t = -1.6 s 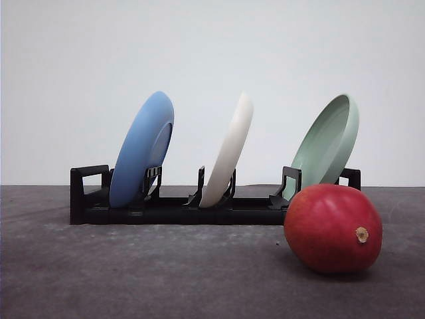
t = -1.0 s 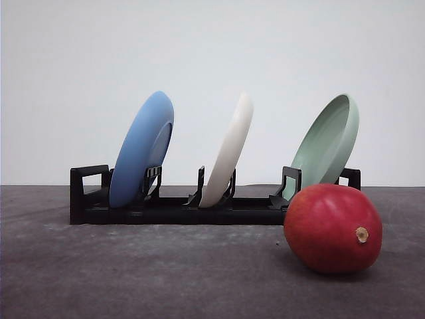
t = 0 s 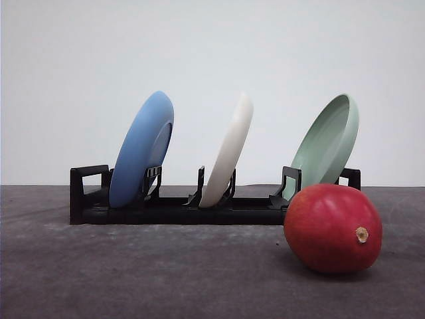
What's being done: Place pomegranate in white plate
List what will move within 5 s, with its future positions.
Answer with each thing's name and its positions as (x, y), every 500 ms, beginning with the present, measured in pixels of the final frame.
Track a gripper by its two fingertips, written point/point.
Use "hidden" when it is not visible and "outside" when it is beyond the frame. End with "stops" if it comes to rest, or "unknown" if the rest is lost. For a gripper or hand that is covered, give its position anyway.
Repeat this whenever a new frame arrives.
white plate: (228, 151) (228, 151) (228, 151) (228, 151) (228, 151) (228, 151) (228, 151) (227, 150) (223, 130) (219, 105) (194, 95)
robot's left gripper: outside (3, 30)/(3, 30) (4, 28)/(21, 21) (77, 26)/(92, 15) (174, 81)/(196, 75) (227, 124)/(252, 124) (246, 147)/(262, 149) (250, 142)/(251, 142) (249, 112)/(250, 111) (237, 62)/(238, 62) (206, 5)/(207, 4)

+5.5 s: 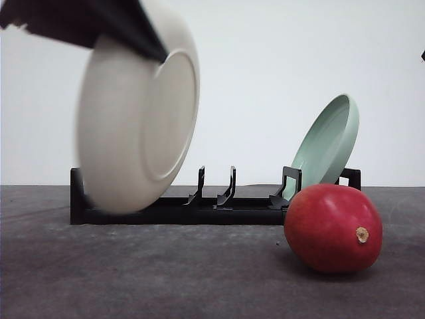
white plate: (138, 106) (155, 159) (172, 211) (168, 247) (161, 257) stops
red pomegranate: (333, 229) (333, 229) (333, 229) (333, 229) (333, 229) (333, 229) (333, 229) (333, 229) (328, 218) (320, 201) (312, 184)
robot's left gripper: (155, 49)/(156, 48) (132, 155)/(132, 155) (137, 251)/(136, 253) (143, 244)/(126, 284) (122, 206)/(114, 237) (60, 121)/(80, 115) outside/(11, 79) outside stops
robot's right gripper: outside outside outside outside outside outside outside (389, 60)/(416, 82) (316, 140)/(372, 161) (291, 224)/(353, 237) (302, 219)/(354, 228)

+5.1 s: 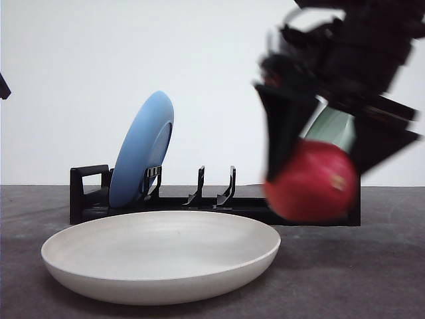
red pomegranate: (310, 181) (205, 171) (182, 214) (179, 222) (176, 221) stops
robot's right gripper: (277, 193)/(325, 204) (164, 176)/(207, 187) (141, 231)/(187, 233) (136, 223)/(192, 228) (174, 84)/(221, 106) (293, 131)/(336, 149) (348, 167)/(375, 176) (355, 164)/(357, 164) stops

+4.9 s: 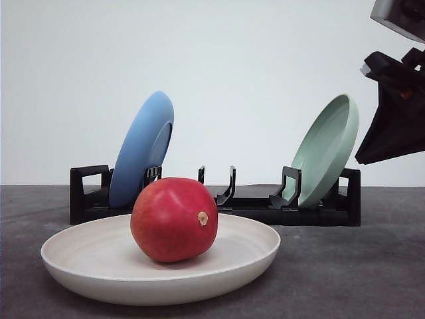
robot's right gripper: (355, 164)/(357, 164) (355, 164)/(356, 164) (355, 161)/(357, 162) outside outside outside outside stops

